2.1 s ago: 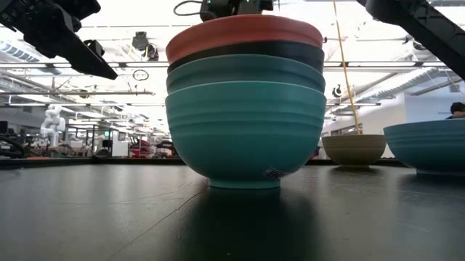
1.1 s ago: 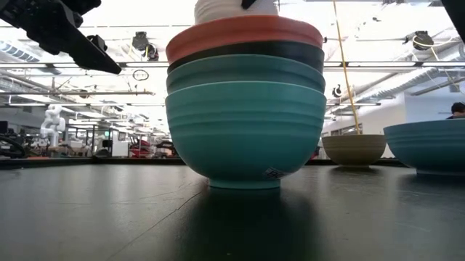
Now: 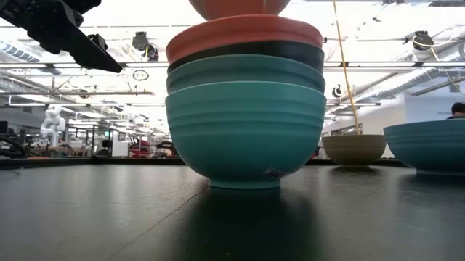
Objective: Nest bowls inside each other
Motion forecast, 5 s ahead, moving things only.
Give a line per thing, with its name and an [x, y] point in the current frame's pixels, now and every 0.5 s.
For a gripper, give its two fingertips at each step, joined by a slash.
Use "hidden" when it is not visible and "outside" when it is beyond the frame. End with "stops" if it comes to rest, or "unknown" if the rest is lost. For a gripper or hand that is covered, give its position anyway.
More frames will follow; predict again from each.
turquoise bowl: [246, 135] [247, 136] [248, 137] [249, 138] [249, 138] [249, 138] [249, 138] [251, 138] [258, 140] [263, 141] [263, 141]
dark teal bowl: [246, 110] [247, 113] [248, 115] [248, 117] [248, 117] [248, 117] [248, 117] [250, 118] [258, 122] [263, 124] [264, 124]
black bowl: [246, 95] [247, 96] [248, 97] [248, 98] [248, 98] [248, 98] [248, 98] [250, 99] [258, 103] [263, 105] [264, 104]
coral bowl: [245, 73] [246, 75] [247, 77] [248, 78] [248, 78] [248, 78] [248, 78] [250, 80] [258, 87] [263, 89] [264, 88]
white bowl: [239, 0] [242, 16] [244, 32] [246, 45] [246, 45] [246, 45] [246, 45] [249, 46] [259, 52] [264, 61] [264, 61]
left gripper: [121, 71]/[108, 47] [117, 67]/[105, 44] [113, 62]/[103, 40] [109, 58]/[101, 37] [108, 55]/[100, 34] [109, 55]/[100, 35] [109, 55]/[100, 35] [110, 54]/[100, 35] [110, 56]/[100, 37] [110, 66]/[100, 46] [110, 65]/[101, 45]
right gripper: outside outside outside [270, 4]/[264, 4] outside outside outside [294, 13]/[301, 15] [272, 21]/[271, 23] [276, 37]/[273, 36] [270, 25]/[280, 29]

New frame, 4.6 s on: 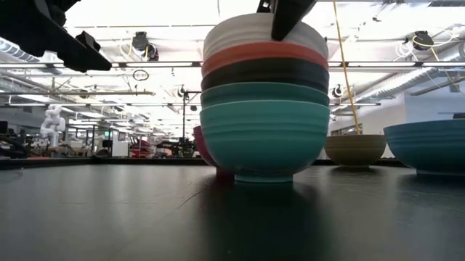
left gripper: [110, 68]/[100, 48] [111, 64]/[101, 45] [111, 63]/[101, 43] [109, 68]/[101, 46] [106, 74]/[100, 49] [106, 75]/[100, 48] [105, 74]/[100, 47] [104, 74]/[100, 46] [103, 75]/[100, 47] [101, 78]/[99, 49] [100, 80]/[98, 50]
right gripper: [277, 40]/[273, 39] [270, 25]/[280, 29] outside [256, 44]/[262, 51] [248, 73]/[253, 80] [241, 100]/[245, 105] [236, 121]/[239, 124] [232, 140]/[234, 140] [231, 136]/[234, 137] [235, 122]/[239, 124] [238, 126]/[242, 128]

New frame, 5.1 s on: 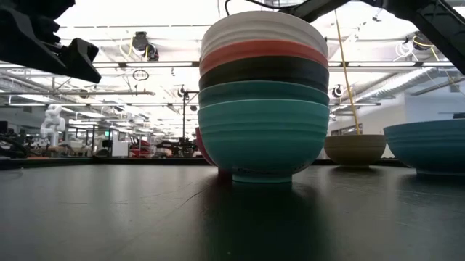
maroon bowl: [235, 149] [241, 148] [242, 149] [241, 149] [239, 149] [238, 149] hidden hidden hidden [262, 32] [260, 40]
left gripper: [100, 80]/[98, 50] [97, 91]/[97, 57] [99, 87]/[97, 55] [98, 88]/[97, 56] [98, 89]/[97, 56] [97, 89]/[97, 57] [98, 89]/[97, 57] [98, 88]/[97, 57] [98, 88]/[97, 56] [97, 86]/[96, 55] [94, 81]/[95, 52]
right gripper: [238, 129]/[243, 130] [238, 147]/[241, 147] [241, 135]/[246, 136] [241, 140]/[244, 141] [240, 145]/[243, 145] [239, 145]/[241, 145] [238, 139]/[240, 139] [239, 115]/[241, 115] [251, 59]/[253, 60] [258, 24]/[260, 26] [253, 29]/[257, 32]

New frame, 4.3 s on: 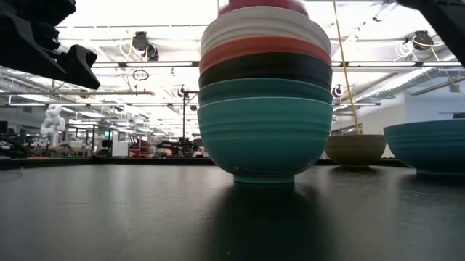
turquoise bowl: [265, 140] [261, 140] [257, 139] [254, 139] stops
dark teal bowl: [265, 123] [261, 122] [257, 122] [254, 121] stops
black bowl: [265, 102] [262, 101] [258, 100] stops
coral bowl: [265, 85] [262, 84] [258, 84] stops
white bowl: [266, 58] [262, 59] [259, 61] [255, 62] stops
maroon bowl: [263, 29] [261, 37] [259, 44] [256, 52] stops
left gripper: [98, 88]/[97, 56] [95, 83]/[95, 53] [92, 78]/[94, 50] [89, 73]/[93, 47] [116, 45]/[104, 40] [144, 18]/[115, 33] outside [209, 3]/[206, 17] [220, 27]/[214, 36] [232, 51]/[222, 55] [231, 82]/[221, 81]
right gripper: [260, 22]/[262, 23] [255, 27]/[258, 29] [250, 32]/[255, 36] [246, 38]/[251, 42] outside outside outside outside outside outside outside

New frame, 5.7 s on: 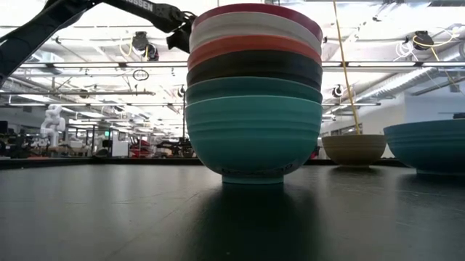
left gripper: [225, 92]/[216, 91] [222, 93]/[213, 91] [221, 93]/[212, 91] [221, 93]/[212, 91] [221, 93]/[212, 91] [222, 92]/[213, 90] [229, 86]/[221, 85] [247, 82]/[238, 80] [259, 71]/[251, 70] [243, 49]/[234, 49] [226, 16]/[216, 22]
right gripper: outside [321, 1]/[340, 2] outside outside outside outside outside outside outside outside [331, 79]/[325, 75]

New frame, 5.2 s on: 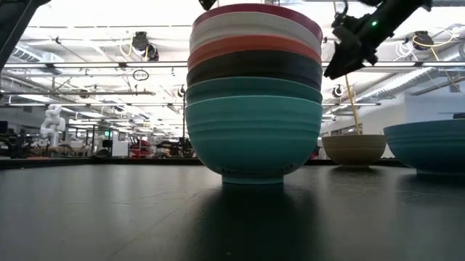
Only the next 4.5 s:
olive bowl: [354, 150] [354, 150] [354, 150] [354, 150] [354, 150] [353, 148] [345, 128] [317, 72] [293, 18] [286, 4]
right gripper: [331, 79]/[325, 75] [343, 101]/[334, 99] [353, 121]/[344, 118] [354, 125]/[345, 120] [356, 136]/[350, 132] [352, 146]/[351, 144] [335, 123]/[335, 121] [311, 62]/[311, 60] [289, 6]/[289, 4] outside

